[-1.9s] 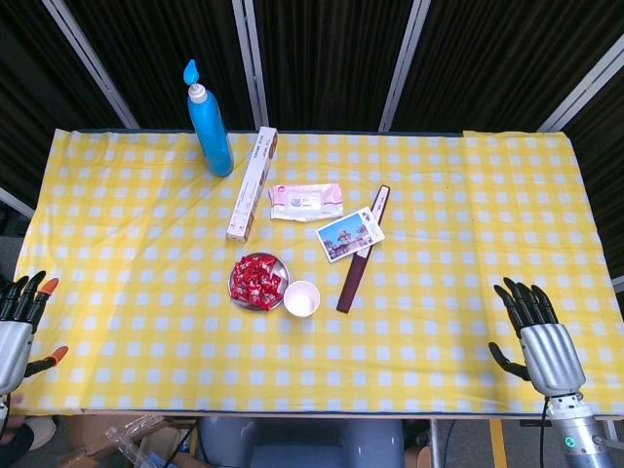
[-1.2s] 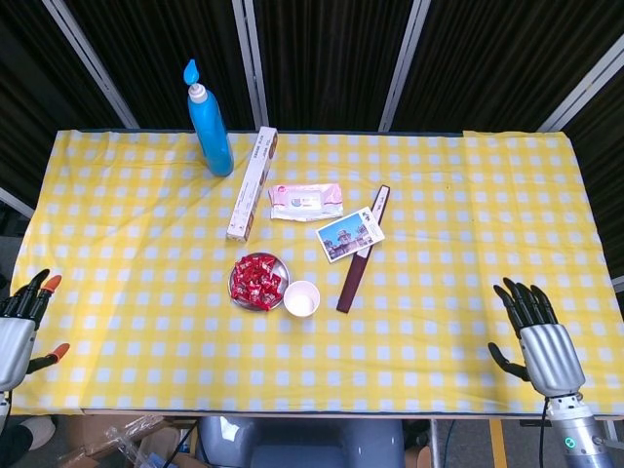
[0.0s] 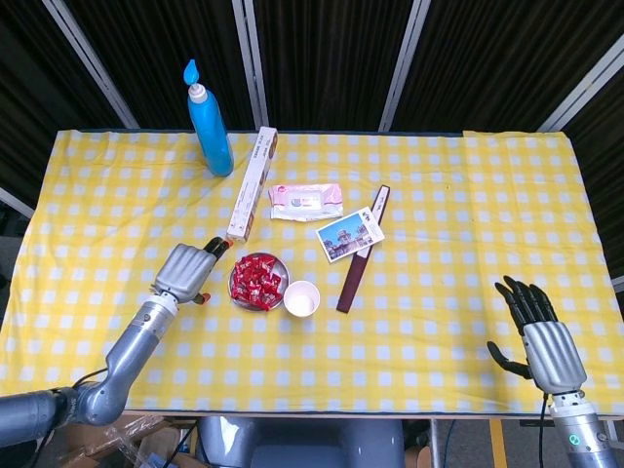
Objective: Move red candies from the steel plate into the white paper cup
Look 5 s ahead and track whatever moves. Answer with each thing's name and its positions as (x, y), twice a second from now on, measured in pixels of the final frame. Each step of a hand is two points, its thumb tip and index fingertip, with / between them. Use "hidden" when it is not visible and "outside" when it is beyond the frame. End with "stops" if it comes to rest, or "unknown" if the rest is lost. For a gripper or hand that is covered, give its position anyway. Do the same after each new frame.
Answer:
red wrapped candy: (254, 274) (254, 274) (255, 276) (255, 282) (254, 277) (259, 270) (288, 276) (313, 293) (304, 302) stops
left robot hand: (209, 296)/(231, 243) (229, 300)/(251, 254) (242, 301)/(260, 265) (246, 295)/(260, 273) (246, 286)/(256, 268) (252, 278)/(260, 262) (282, 282)/(291, 268) (308, 298)/(319, 281) (286, 289)/(302, 259) (254, 300)/(274, 261) (237, 309)/(261, 271)

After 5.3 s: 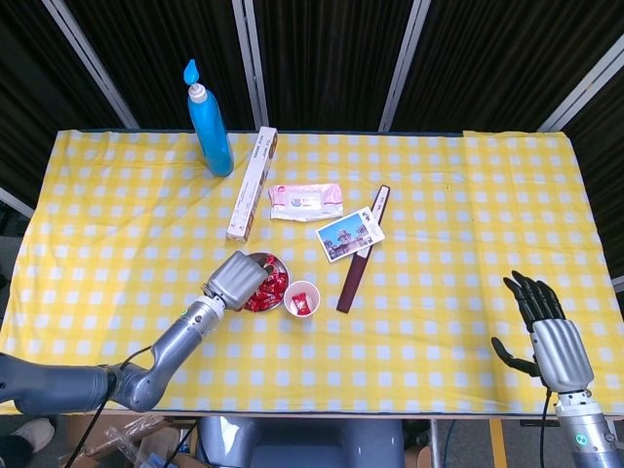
red wrapped candy: (253, 292) (253, 292) hidden hidden (253, 292) (253, 293) (251, 291) (250, 284) (263, 277) (295, 284) (312, 298)
left robot hand: (240, 308)/(266, 277) (241, 306)/(267, 277) (243, 309)/(270, 280) (242, 307)/(267, 278) (238, 305)/(262, 276) (242, 302)/(259, 282) (243, 297)/(255, 284) (242, 289)/(253, 276) (256, 282)/(269, 269) (289, 290)/(302, 275) (306, 304)/(322, 289)

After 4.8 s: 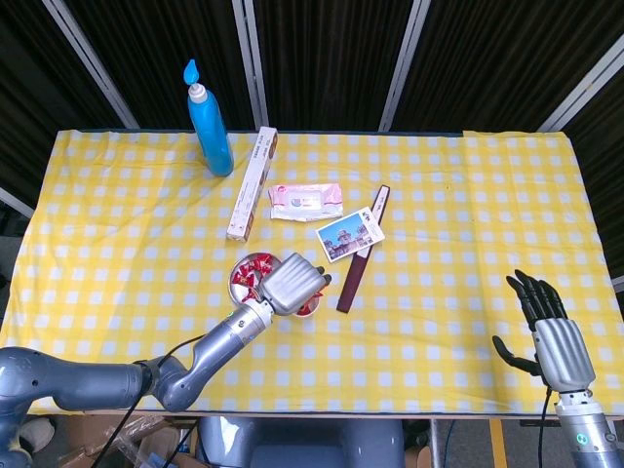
red wrapped candy: (313, 296) (311, 301) (304, 304) stops
red wrapped candy: hidden hidden hidden (268, 289) (268, 289) (266, 295) (263, 293) (260, 284) (278, 282) (304, 293) (307, 299)
red wrapped candy: hidden hidden hidden (275, 296) (275, 296) (276, 297) (282, 308) stops
left robot hand: (306, 302)/(321, 289) (306, 306)/(323, 290) (295, 305)/(321, 279) (260, 292)/(286, 258) (243, 307)/(267, 279) (251, 308)/(272, 288) (251, 303)/(267, 286) (250, 292)/(263, 278) (269, 290)/(281, 274) (295, 300)/(308, 286) (298, 306)/(315, 286)

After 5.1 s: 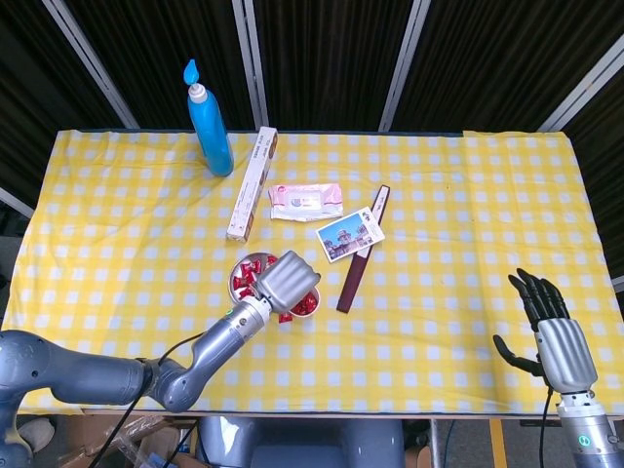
red wrapped candy: hidden (256, 305) (256, 305) (256, 305) (257, 305) (257, 300) (265, 291) (291, 287) (305, 296) stops
left robot hand: (297, 306)/(316, 286) (277, 295)/(300, 265) (242, 302)/(269, 268) (236, 313)/(262, 280) (245, 314)/(264, 292) (248, 308)/(262, 293) (256, 297)/(270, 282) (284, 292)/(298, 278) (293, 300)/(310, 279) (276, 297)/(299, 266) (244, 300)/(270, 270)

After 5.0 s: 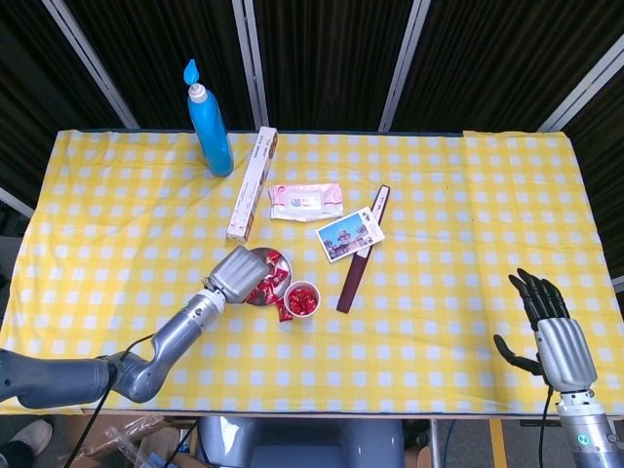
red wrapped candy: (269, 294) (268, 295) (266, 300) (264, 283) (287, 283) (306, 301) stops
left robot hand: (242, 300)/(268, 270) (253, 308)/(277, 284) (258, 305)/(273, 291) (257, 288)/(271, 272) (280, 288)/(293, 271) (294, 310)/(317, 290) (270, 290)/(294, 261) (246, 306)/(270, 276) (251, 317)/(274, 292) (261, 325)/(280, 304) (263, 325)/(281, 306)

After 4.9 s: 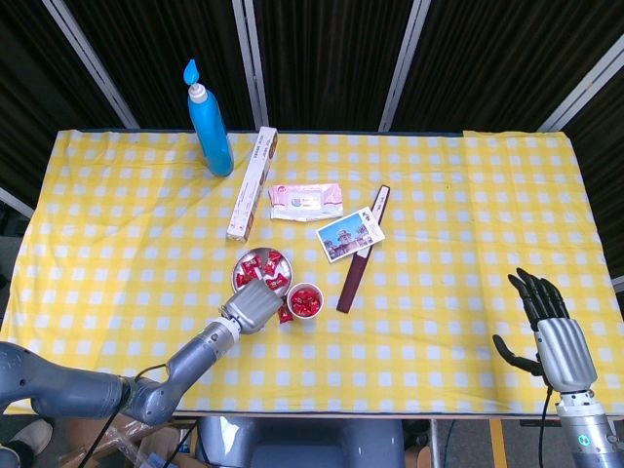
red wrapped candy: (284, 313) (282, 318) (282, 318) (282, 318) (282, 319) (280, 320) (275, 320) (264, 307) (288, 292) (308, 303) (310, 306)
left robot hand: (263, 325)/(281, 306) (261, 327)/(280, 306) (259, 321)/(278, 296) (265, 325)/(281, 301) (271, 330)/(286, 308) (272, 329)/(286, 311) (268, 327)/(281, 311) (257, 312)/(269, 297) (282, 296)/(292, 282) (300, 308)/(316, 288) (287, 293)/(306, 265)

